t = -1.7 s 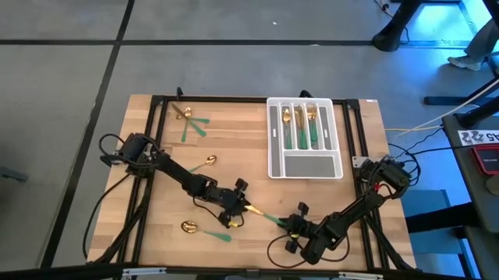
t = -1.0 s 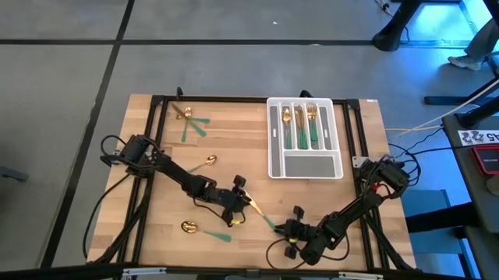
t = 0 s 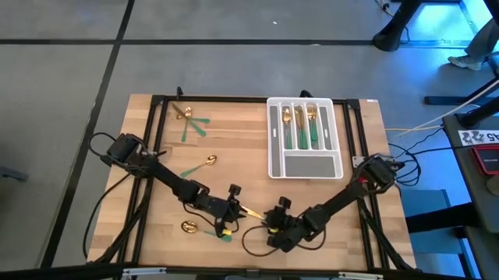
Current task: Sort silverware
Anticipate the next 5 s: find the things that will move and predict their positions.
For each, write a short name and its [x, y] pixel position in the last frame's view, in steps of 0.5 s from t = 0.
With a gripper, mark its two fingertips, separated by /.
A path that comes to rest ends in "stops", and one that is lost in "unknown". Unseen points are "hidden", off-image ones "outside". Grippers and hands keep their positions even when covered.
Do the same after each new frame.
gold knife with green handle: [261, 218] [261, 218] [262, 219] [264, 223] [265, 226] [263, 231] [262, 229] [261, 224] [260, 219] [263, 213] [265, 212]
robot's left gripper: [248, 212]/[247, 215] [246, 213]/[244, 218] [248, 207]/[244, 214] [251, 201]/[248, 208] [248, 216]/[245, 223] [247, 223]/[243, 229] [246, 223]/[243, 229] [243, 224]/[240, 229] [247, 219]/[244, 226] [248, 210]/[247, 216] [245, 212]/[245, 212]
robot's right gripper: [261, 222]/[264, 214] [266, 219]/[266, 218] [264, 220]/[264, 220] [263, 223]/[263, 223] [275, 231]/[275, 231] [270, 232]/[270, 224] [258, 236]/[257, 228] [263, 221]/[263, 220] [260, 216]/[260, 216] [253, 207]/[255, 204] [268, 220]/[269, 209]

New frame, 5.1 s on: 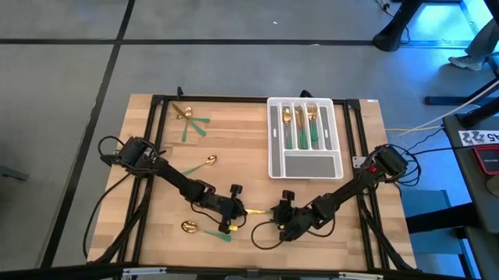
robot's left gripper: [245, 212]/[244, 213] [243, 213]/[243, 213] [248, 213]/[247, 217] [252, 205]/[250, 215] [254, 207]/[252, 216] [254, 205]/[252, 214] [254, 206]/[251, 215] [250, 202]/[247, 210] [253, 194]/[250, 201] stops
robot's right gripper: [269, 219]/[270, 209] [276, 218]/[277, 213] [277, 218]/[277, 218] [277, 215]/[277, 215] [276, 217]/[278, 210] [262, 210]/[264, 201] [265, 209]/[266, 205] [266, 209]/[266, 208] [265, 210]/[265, 209] [262, 214]/[262, 213] [260, 214]/[260, 212]

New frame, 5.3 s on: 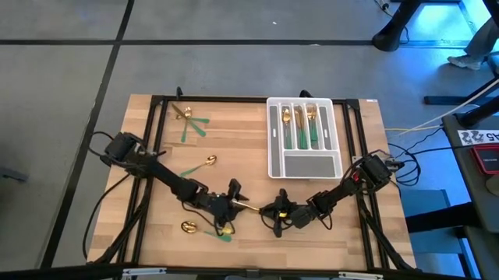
gold knife with green handle: [259, 210] [259, 210] [259, 209] [259, 209] [257, 208] [251, 199] [253, 203] [254, 206] [256, 208] stops
robot's left gripper: [249, 200]/[246, 208] [250, 201]/[247, 208] [249, 198]/[248, 202] [247, 202]/[247, 202] [242, 202]/[242, 202] [241, 201]/[241, 201] [241, 205]/[241, 205] [241, 212]/[241, 212] [242, 213]/[242, 217] [242, 201]/[241, 209] [242, 202]/[241, 208]
robot's right gripper: [260, 213]/[260, 212] [260, 213]/[260, 212] [259, 213]/[259, 211] [257, 215]/[258, 209] [267, 217]/[268, 208] [266, 212]/[267, 203] [261, 204]/[261, 195] [254, 210]/[253, 202] [255, 210]/[255, 209] [253, 214]/[253, 213] [253, 213]/[253, 213]

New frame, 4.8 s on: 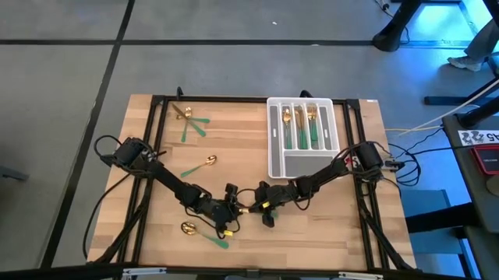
robot's right gripper: [253, 214]/[253, 214] [249, 207]/[249, 207] [252, 209]/[253, 202] [256, 208]/[256, 206] [256, 211]/[256, 210] [255, 210]/[255, 210] [248, 209]/[249, 206] [251, 208]/[253, 201] [256, 208]/[256, 207] stops

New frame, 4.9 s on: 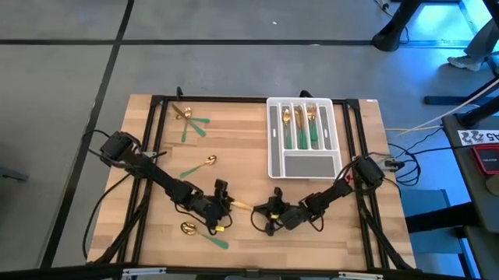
robot's right gripper: [257, 210]/[257, 210] [254, 211]/[254, 208] [259, 216]/[262, 207] [263, 213]/[265, 208] [267, 215]/[268, 213] [266, 212]/[266, 211] [265, 214]/[266, 211] [251, 217]/[254, 208] [250, 217]/[253, 208] [243, 217]/[246, 208] [243, 214]/[246, 208]

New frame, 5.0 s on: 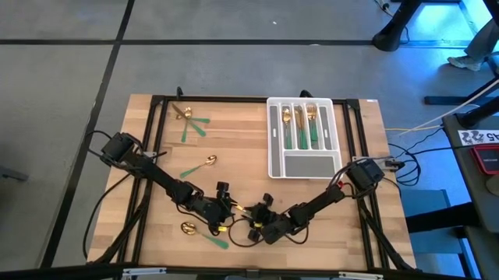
gold knife with green handle: [248, 212] [249, 211] [250, 212] [250, 212] [250, 212] [250, 212] [251, 214] [251, 214] [252, 213] [257, 214] [260, 215]
robot's left gripper: [238, 203]/[236, 213] [238, 203]/[236, 213] [238, 201]/[236, 211] [236, 202]/[235, 210] [237, 200]/[235, 209] [237, 199]/[235, 210] [237, 204]/[236, 207] [238, 206]/[237, 208] [238, 206]/[237, 209] [238, 205]/[237, 211] [224, 184]/[225, 194]
robot's right gripper: [243, 214]/[246, 208] [249, 212]/[250, 211] [248, 212]/[249, 211] [248, 211]/[248, 210] [246, 211]/[247, 210] [245, 211]/[245, 210] [245, 211]/[245, 210] [243, 214]/[245, 207] [248, 218]/[249, 209] [254, 219]/[254, 217] [279, 210]/[280, 209]

